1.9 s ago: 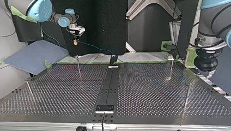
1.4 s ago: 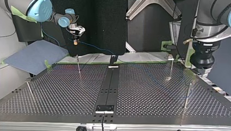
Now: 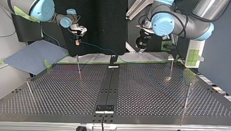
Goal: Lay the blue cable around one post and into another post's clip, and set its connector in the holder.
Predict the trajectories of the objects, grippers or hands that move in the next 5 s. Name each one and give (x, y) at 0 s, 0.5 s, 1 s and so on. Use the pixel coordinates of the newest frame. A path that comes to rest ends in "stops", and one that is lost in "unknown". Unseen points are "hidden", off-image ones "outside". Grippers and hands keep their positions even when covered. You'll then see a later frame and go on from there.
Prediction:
robot's left gripper: (139, 51) (128, 38) (127, 31) (129, 31) (129, 37) (127, 38) (125, 41) (120, 45) (121, 45) (119, 48) (117, 49)

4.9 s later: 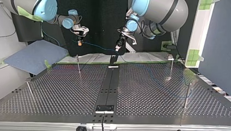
robot's left gripper: (117, 49) (117, 49) (117, 49) (118, 47) (116, 46) (115, 49) (115, 52) stops

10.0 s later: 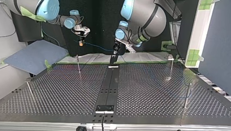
blue cable: (145, 68) (145, 67) (145, 67) (144, 67) (144, 67) (144, 67) (144, 67) (144, 67) (143, 67) (141, 67) (139, 67)
robot's left gripper: (115, 53) (114, 53) (114, 52) (112, 53) (111, 52) (111, 52) (111, 52) (110, 51) (105, 50) (100, 47) (97, 46)
robot's right gripper: (82, 43) (81, 43) (81, 43) (80, 43) (79, 43) (79, 43) (78, 43) (78, 43) (76, 43) (71, 43) (62, 47)

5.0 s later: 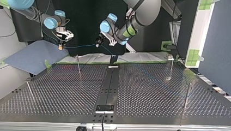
blue cable: (139, 67) (137, 67) (137, 67) (136, 67) (136, 68) (136, 68) (136, 69) (136, 70) (136, 71) (135, 73) (135, 74)
robot's left gripper: (97, 46) (96, 49) (95, 50) (94, 52) (95, 54) (94, 55) (95, 57) (95, 58) (96, 60) (96, 64) (97, 66)
robot's right gripper: (62, 47) (55, 49) (56, 53) (54, 54) (54, 54) (54, 55) (55, 56) (55, 58) (56, 58) (55, 61) (51, 64)

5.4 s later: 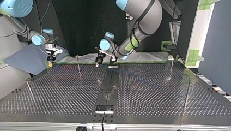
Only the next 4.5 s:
robot's left gripper: (97, 66) (94, 63) (88, 56) (89, 52) (86, 52) (86, 52) (86, 52) (86, 51) (86, 54) (93, 57)
robot's right gripper: (52, 64) (54, 64) (56, 64) stops

